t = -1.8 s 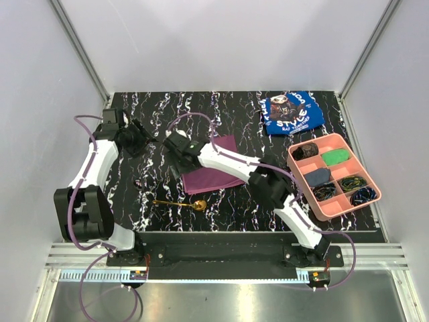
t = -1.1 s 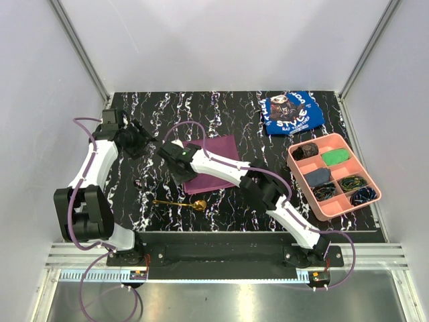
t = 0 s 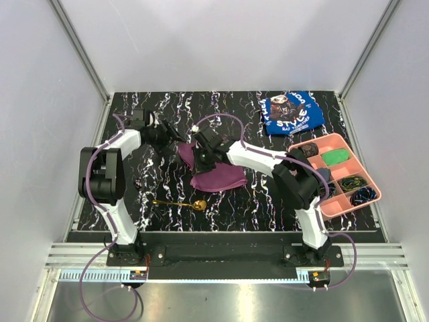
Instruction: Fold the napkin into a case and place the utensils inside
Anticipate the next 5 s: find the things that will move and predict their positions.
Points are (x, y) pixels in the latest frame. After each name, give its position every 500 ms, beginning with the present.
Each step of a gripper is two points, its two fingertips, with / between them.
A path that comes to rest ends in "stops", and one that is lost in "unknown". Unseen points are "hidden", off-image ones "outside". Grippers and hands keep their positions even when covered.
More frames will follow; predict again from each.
robot's left gripper: (176, 152)/(185, 141) (179, 151)/(188, 142) (180, 152)/(188, 144) (183, 150)/(185, 148) (192, 152)/(192, 152) (179, 148)/(179, 148) (181, 144)/(181, 144) (191, 146)/(191, 146) (197, 149)/(197, 149) (199, 152)/(199, 152) (196, 147)/(203, 146)
robot's right gripper: (194, 174)/(194, 174) (196, 169)/(196, 169) (198, 167)/(198, 167) (199, 169)/(199, 169) (206, 182)/(206, 182) (200, 177)/(200, 177) (199, 173)/(199, 173) (207, 177)/(207, 177) (211, 181)/(211, 181) (213, 184)/(213, 184) (213, 187)/(213, 187)

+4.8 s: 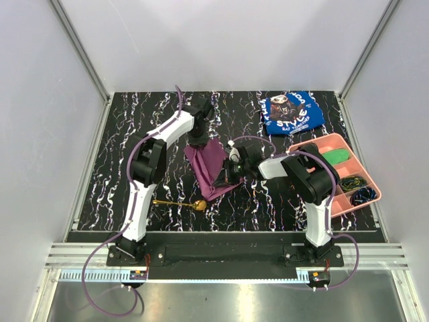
robot's left gripper: (197, 148)/(201, 148) (198, 136)/(209, 134) (197, 139)/(198, 138) (201, 144)/(201, 144) (198, 147)/(204, 145) (203, 149)/(209, 147) (209, 157)/(213, 155) (211, 148)/(219, 146) (209, 151)/(211, 150) (203, 150)/(204, 149) (210, 152)/(211, 151)
robot's right gripper: (213, 186)/(213, 186) (214, 187)/(214, 187) (214, 189)/(215, 189) (215, 188)/(218, 189) (222, 187)/(232, 187) (229, 190)/(240, 189) (234, 189)/(234, 189) (234, 182)/(234, 182) (237, 182)/(237, 182) (235, 180)/(242, 179) (231, 178)/(232, 178)

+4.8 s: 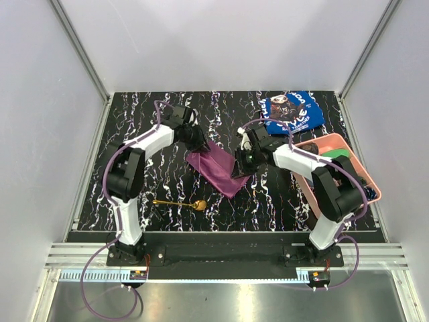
robot's left gripper: (208, 151)/(210, 150) (210, 151)/(211, 150) (209, 153)/(210, 153) (203, 154)/(203, 154) (203, 150)/(206, 149) (201, 147)/(201, 147) (195, 150)/(196, 150) (192, 145)/(198, 143) (197, 148)/(198, 147) (203, 146)/(203, 146) (198, 145)/(203, 142)
robot's right gripper: (232, 177)/(234, 177) (228, 172)/(228, 172) (218, 159)/(218, 159) (219, 155)/(219, 155) (219, 155)/(219, 155) (220, 156)/(220, 156) (205, 157)/(205, 157) (203, 163)/(203, 163) (202, 160)/(202, 160) (204, 154)/(204, 154) (203, 152)/(203, 152)

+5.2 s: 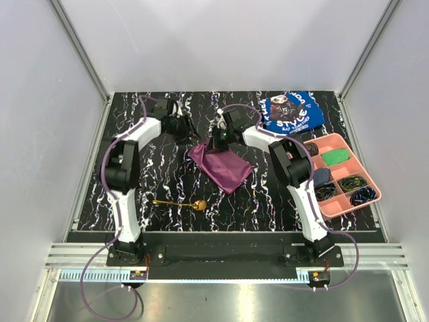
robot's left gripper: (193, 142)/(200, 138) (207, 154)/(207, 154) (209, 147)/(209, 147) (198, 140)/(211, 137) (227, 162)/(241, 164) (231, 172)/(243, 174) (232, 175)/(232, 175) (228, 178)/(228, 178) (228, 176)/(228, 176) (228, 177)/(228, 177) (232, 178)/(232, 178)
robot's right gripper: (205, 152)/(205, 152) (225, 157)/(225, 157) (227, 172)/(227, 172) (229, 158)/(235, 161) (264, 148)/(278, 155) (269, 148)/(283, 155) (259, 148)/(272, 154) (231, 152)/(243, 159) (227, 153)/(236, 158) (227, 154)/(230, 155) (228, 153)/(228, 153)

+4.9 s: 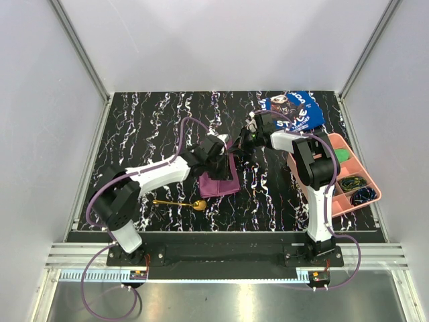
robot's left gripper: (231, 178)/(232, 178) (218, 161)/(218, 161) (217, 156)/(217, 156) (216, 157)/(216, 157) (209, 158)/(209, 158) (210, 162)/(210, 162) (207, 164)/(210, 163) (195, 166)/(199, 164) (197, 161)/(198, 160) (195, 161)/(197, 159) (189, 152)/(196, 148)
robot's right gripper: (228, 153)/(228, 153) (229, 153)/(229, 153) (224, 152)/(224, 152) (217, 152)/(217, 152) (219, 154)/(219, 154) (213, 154)/(213, 154) (210, 156)/(210, 156) (209, 157)/(209, 157) (204, 158)/(205, 158) (198, 158)/(204, 157) (198, 162)/(207, 160)

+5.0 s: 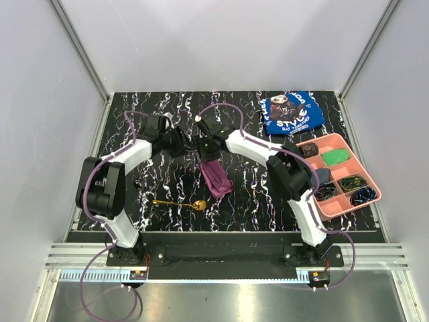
robot's left gripper: (189, 152)/(195, 148) (197, 148)/(207, 142) (198, 145)/(206, 141) (194, 148)/(196, 147) (194, 146)/(196, 145) (193, 146)/(196, 144) (196, 147)/(199, 146) (199, 149)/(205, 147) (198, 153)/(205, 153) (201, 152)/(201, 152) (202, 146)/(202, 146)
robot's right gripper: (197, 163)/(206, 161) (219, 140)/(228, 141) (211, 147)/(216, 148) (204, 141)/(209, 142) (202, 145)/(207, 146) (202, 147)/(204, 147) (206, 148)/(206, 148) (210, 146)/(210, 146) (210, 146)/(210, 146) (210, 147)/(210, 147) (207, 151)/(207, 151)

